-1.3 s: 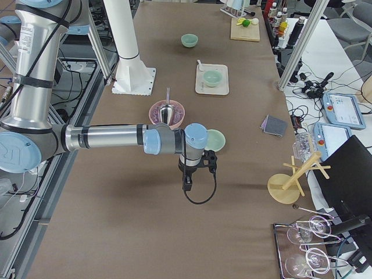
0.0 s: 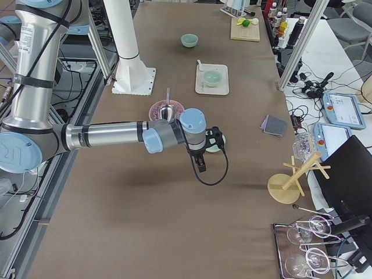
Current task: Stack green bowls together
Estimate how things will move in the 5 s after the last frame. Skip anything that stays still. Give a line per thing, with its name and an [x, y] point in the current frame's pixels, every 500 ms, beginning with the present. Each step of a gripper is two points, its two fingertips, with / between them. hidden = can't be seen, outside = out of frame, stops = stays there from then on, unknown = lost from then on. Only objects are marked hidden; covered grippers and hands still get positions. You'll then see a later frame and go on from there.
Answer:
light green bowl: [189, 40] [189, 40] [189, 40] [189, 40] [189, 40] [189, 40] [189, 40] [188, 40] [194, 44] [202, 52] [207, 61]
robot's left gripper: outside outside outside/[205, 2] [199, 14]/[197, 17] [193, 25]/[191, 29] [191, 31]/[189, 34] [189, 35]/[188, 36] [189, 35]/[189, 35] [195, 39]/[195, 39] [205, 46]/[205, 46] [210, 55]/[210, 55]
robot's right gripper: [195, 151]/[201, 168] [206, 139]/[214, 155] [208, 138]/[212, 154] [206, 140]/[207, 155] [205, 140]/[206, 155] [205, 140]/[206, 155] [205, 140]/[206, 155] [205, 140]/[206, 155] [204, 141]/[205, 156] [202, 143]/[203, 159] [202, 144]/[203, 159]

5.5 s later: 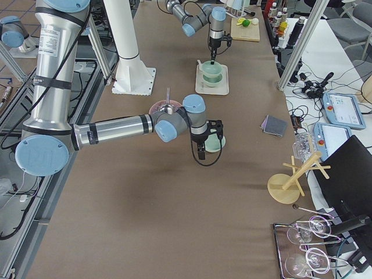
light green bowl: [212, 69] [212, 71] [213, 73] [213, 75] stops
robot's left gripper: [212, 63]/[211, 63] [212, 66]/[212, 66] [213, 67]/[213, 67] [214, 68]/[214, 68] [214, 69]/[214, 69] [213, 70]/[213, 70] [212, 70]/[212, 70] [213, 67]/[213, 71] [218, 58]/[217, 63] [227, 32]/[224, 37] [230, 5]/[225, 11]
robot's right gripper: [202, 143]/[203, 158] [203, 143]/[203, 158] [203, 142]/[204, 157] [203, 142]/[204, 157] [203, 142]/[204, 157] [203, 142]/[204, 157] [203, 142]/[204, 157] [203, 141]/[204, 157] [204, 141]/[205, 156] [206, 138]/[208, 153] [209, 137]/[209, 152]

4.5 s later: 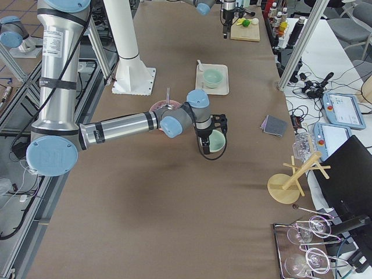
light green bowl: [213, 141] [213, 141] [213, 141] [212, 141] [215, 134] [218, 126] [217, 104] [216, 81] [214, 74] stops
robot's left gripper: [227, 31]/[224, 37] [229, 5]/[224, 10] [223, 3]/[218, 8] [222, 3]/[217, 7] [221, 3]/[217, 7] [222, 3]/[217, 7] [221, 3]/[216, 7] [221, 2]/[216, 7] [219, 2]/[214, 7] stops
robot's right gripper: [206, 138]/[208, 153] [209, 137]/[209, 152] [209, 142]/[208, 155] [209, 147]/[208, 154] [210, 149]/[209, 150] [215, 136]/[215, 137] [221, 106]/[221, 106] [214, 86]/[214, 87] [212, 78]/[211, 79] stops

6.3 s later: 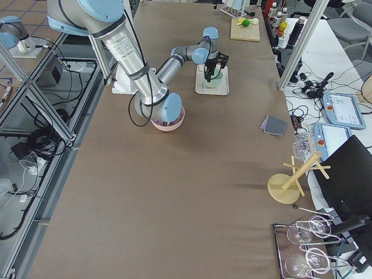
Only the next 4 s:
robot's left gripper: [218, 2]/[213, 7] [217, 2]/[212, 7] outside/[207, 2] outside stops
robot's right gripper: [212, 76]/[209, 81] [216, 73]/[212, 83] [225, 88]/[224, 99] [229, 106]/[231, 118] [212, 149]/[217, 166] [187, 178]/[187, 198] [182, 183]/[181, 203] stops

